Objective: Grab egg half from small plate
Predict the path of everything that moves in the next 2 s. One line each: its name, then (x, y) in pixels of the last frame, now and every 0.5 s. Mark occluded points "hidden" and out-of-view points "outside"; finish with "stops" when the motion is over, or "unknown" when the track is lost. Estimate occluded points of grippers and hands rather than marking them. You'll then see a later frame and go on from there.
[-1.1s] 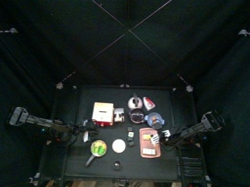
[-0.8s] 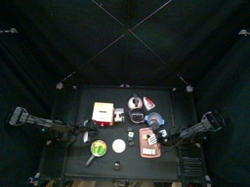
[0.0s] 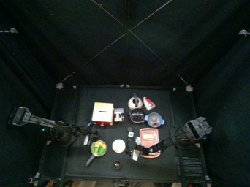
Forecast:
robot's right gripper: (128, 148) (118, 149) (117, 148) stops

